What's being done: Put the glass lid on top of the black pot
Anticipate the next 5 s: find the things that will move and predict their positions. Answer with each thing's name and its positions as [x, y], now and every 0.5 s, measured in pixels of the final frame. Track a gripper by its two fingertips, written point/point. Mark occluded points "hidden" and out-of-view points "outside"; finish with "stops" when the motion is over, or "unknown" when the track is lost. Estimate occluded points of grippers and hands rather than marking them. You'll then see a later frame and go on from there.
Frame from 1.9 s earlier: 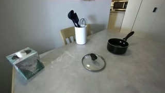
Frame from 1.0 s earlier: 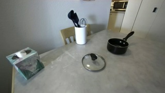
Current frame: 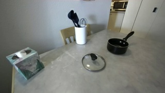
gripper: outside outside [153, 21]/[155, 24] [151, 25]/[148, 28] [134, 33]/[125, 37] [130, 36]/[119, 38] [115, 46]/[102, 47] [104, 46]/[94, 48] [105, 48]/[95, 50] [100, 50]/[90, 54] [98, 53]/[88, 57]

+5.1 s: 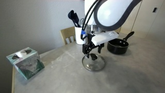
glass lid with black knob: [94, 62] [94, 62] [94, 62] [94, 62] [93, 63] [91, 63] [91, 54] [91, 43] [107, 36] [118, 39] [120, 40]
gripper: [98, 53]/[88, 57] [98, 52]/[87, 56] [96, 55]/[86, 58] [97, 56]/[87, 59] [95, 58]/[90, 59] [92, 58]/[88, 60] [91, 49]/[88, 52] [91, 38]/[88, 40] [106, 32]/[106, 34] [117, 34]/[118, 36] [121, 37]/[123, 39]

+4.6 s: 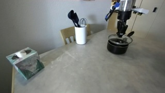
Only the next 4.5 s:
glass lid with black knob: [120, 39] [121, 40] [121, 40] [120, 40] [121, 42] [121, 42] [120, 42] stops
gripper: [118, 35]/[120, 37] [121, 37]/[122, 39] [120, 36]/[121, 38] [119, 37]/[121, 39] [120, 38]/[121, 40] [120, 38]/[121, 40] [119, 38]/[120, 40] [118, 39]/[119, 41] [117, 39]/[119, 42] [120, 30]/[123, 34]

